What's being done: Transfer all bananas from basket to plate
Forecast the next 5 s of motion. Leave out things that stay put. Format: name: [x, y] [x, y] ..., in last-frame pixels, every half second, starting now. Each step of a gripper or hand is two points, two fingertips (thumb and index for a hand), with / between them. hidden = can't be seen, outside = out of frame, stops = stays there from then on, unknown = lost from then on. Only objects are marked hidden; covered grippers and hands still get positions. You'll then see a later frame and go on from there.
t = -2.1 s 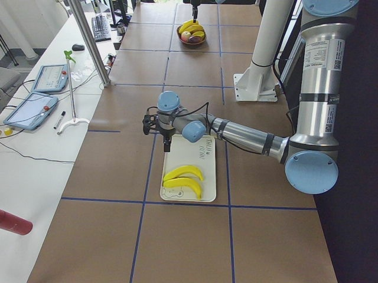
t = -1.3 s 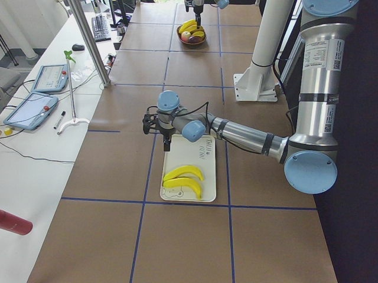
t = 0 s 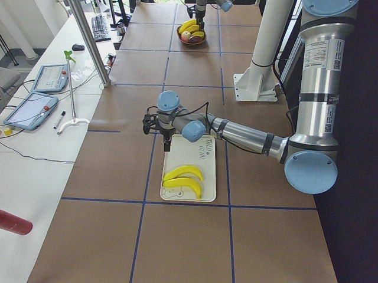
spotted yellow banana: [193, 28] [190, 26] [188, 24] [185, 23] [182, 21] [175, 26] [174, 33] [176, 42] [178, 48] hidden [177, 63]
robot's left gripper: [167, 150]/[168, 134] [168, 150]/[168, 134] [168, 150]/[169, 134] [168, 150]/[169, 134] [166, 147]/[167, 131] [166, 135]/[166, 119] [162, 112]/[160, 96] [166, 95]/[162, 80] [170, 81]/[163, 67] [173, 70]/[165, 58] [177, 68]/[169, 56]
robot's right gripper: [201, 31]/[198, 25] [200, 30]/[198, 25] [198, 26]/[196, 23] [196, 22]/[194, 18] [192, 21]/[191, 18] [184, 26]/[183, 24] [179, 35]/[179, 34] [178, 42]/[178, 42] [180, 53]/[181, 53] [185, 58]/[186, 60] [189, 60]/[189, 62]

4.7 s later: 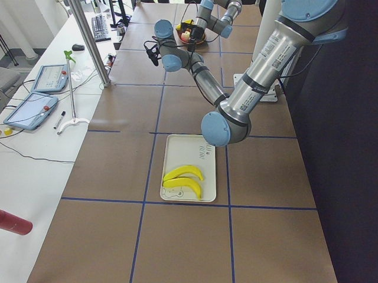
spotted yellow banana: hidden [177, 63] [178, 63] [179, 63] [179, 64] [180, 64] [179, 65] [178, 66] [177, 68] [171, 85] [165, 105]
robot's left gripper: [175, 69]/[167, 57] [178, 68]/[170, 56] [180, 68]/[173, 56] [182, 68]/[175, 57] [181, 68]/[175, 58] [180, 67]/[176, 60] [180, 66]/[176, 60] [179, 66]/[177, 62] [176, 68]/[174, 64] [168, 82]/[166, 78] [161, 109]/[159, 105]
robot's right gripper: [187, 59]/[187, 61] [189, 60]/[190, 62] [190, 59]/[191, 61] [191, 59]/[191, 61] [192, 60]/[193, 62] [192, 60]/[193, 62] [192, 60]/[193, 62] [192, 59]/[193, 62] [190, 56]/[192, 61] [185, 57]/[187, 58] [182, 57]/[184, 54]

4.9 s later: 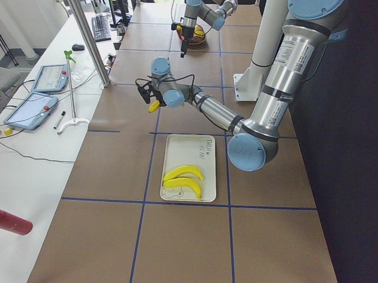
spotted yellow banana: [165, 103] [169, 126] [174, 149] [177, 157] [180, 159] [180, 160] stops
robot's left gripper: [162, 105]/[159, 101] [162, 142]/[159, 138] [169, 159]/[165, 155] [174, 162]/[171, 159] [176, 165]/[172, 161] [176, 165]/[172, 161] [182, 163]/[172, 151] [182, 149]/[175, 136] [181, 122]/[176, 108] [180, 109]/[176, 95] [182, 105]/[179, 92]
robot's right gripper: [182, 58]/[184, 54] [179, 54]/[181, 48] [179, 52]/[180, 47] [179, 52]/[180, 46] [179, 52]/[181, 47] [179, 52]/[181, 47] [179, 52]/[180, 46] [176, 43]/[177, 38] [180, 29]/[179, 24] [187, 16]/[184, 10] [189, 14]/[186, 8]

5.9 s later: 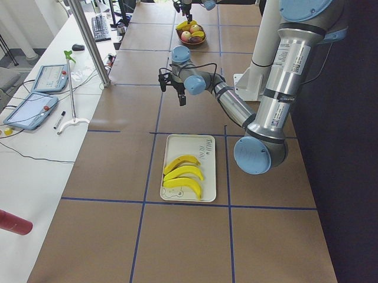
bright yellow banana: [187, 24] [186, 24] [186, 24] [185, 22] [185, 28] [184, 38] [183, 48] [183, 54] hidden hidden hidden
robot's left gripper: [182, 105]/[179, 92] [182, 105]/[179, 92] [182, 105]/[179, 92] [182, 105]/[179, 92] [182, 105]/[179, 91] [182, 104]/[179, 91] [182, 102]/[179, 89] [179, 95]/[176, 82] [175, 88]/[172, 74] [175, 85]/[172, 71] [183, 80]/[179, 66]
robot's right gripper: [189, 23]/[184, 16] [190, 26]/[184, 19] [189, 26]/[185, 21] [188, 25]/[186, 22] [187, 23]/[185, 19] [181, 28]/[181, 26] [181, 44]/[181, 43] [185, 63]/[185, 63] [190, 70]/[190, 71] [194, 72]/[194, 73] [195, 72]/[194, 73]

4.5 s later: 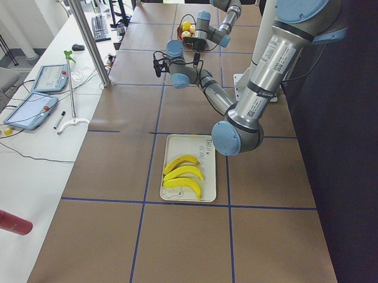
robot's left gripper: [175, 84]/[172, 70] [184, 80]/[180, 66] [188, 78]/[184, 68] [187, 78]/[184, 69] [187, 77]/[185, 70] [187, 76]/[185, 69] [187, 76]/[185, 69] [187, 75]/[185, 70] [185, 76]/[183, 71] [176, 89]/[173, 84] [170, 111]/[167, 106]
robot's right gripper: [194, 72]/[194, 73] [195, 72]/[194, 73] [195, 72]/[195, 73] [195, 72]/[195, 73] [195, 72]/[195, 73] [196, 73]/[195, 73] [196, 73]/[195, 74] [196, 73]/[195, 74] [195, 69]/[194, 72] [188, 72]/[190, 71] [181, 66]/[184, 62]

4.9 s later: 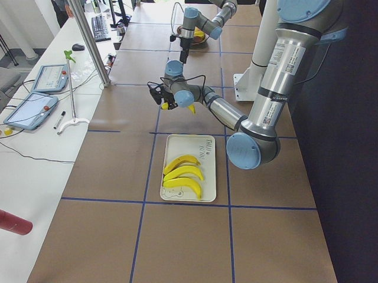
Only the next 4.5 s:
bright yellow banana: [180, 105] [183, 128] [186, 144] [187, 142] [186, 145] [183, 149] [181, 152] stops
human hand on the left: outside outside [24, 6]/[23, 8] [18, 12]/[16, 15] [20, 18]/[19, 22] [30, 24]/[28, 27] [35, 28]/[32, 32] [33, 30]/[31, 33] [39, 25]/[37, 28] [44, 21]/[42, 25]
human hand on the right: [69, 15]/[72, 17] [67, 14]/[71, 16] [65, 13]/[70, 15] [65, 13]/[70, 14] [65, 12]/[70, 14] [64, 12]/[70, 15] [59, 12]/[64, 15] [48, 12]/[51, 15] outside outside
robot's left gripper: [170, 108]/[167, 104] [172, 133]/[169, 129] [176, 152]/[173, 148] [177, 151]/[173, 147] [177, 150]/[173, 146] [173, 157]/[168, 153] [170, 159]/[163, 152] [166, 159]/[155, 148] [159, 168]/[153, 153] [155, 196]/[159, 176]
robot's right gripper: [182, 67]/[185, 64] [180, 54]/[182, 47] [178, 45]/[179, 39] [178, 43]/[179, 37] [179, 42]/[179, 37] [179, 42]/[179, 37] [179, 42]/[179, 37] [178, 42]/[179, 36] [178, 34]/[178, 27] [179, 19]/[177, 13]

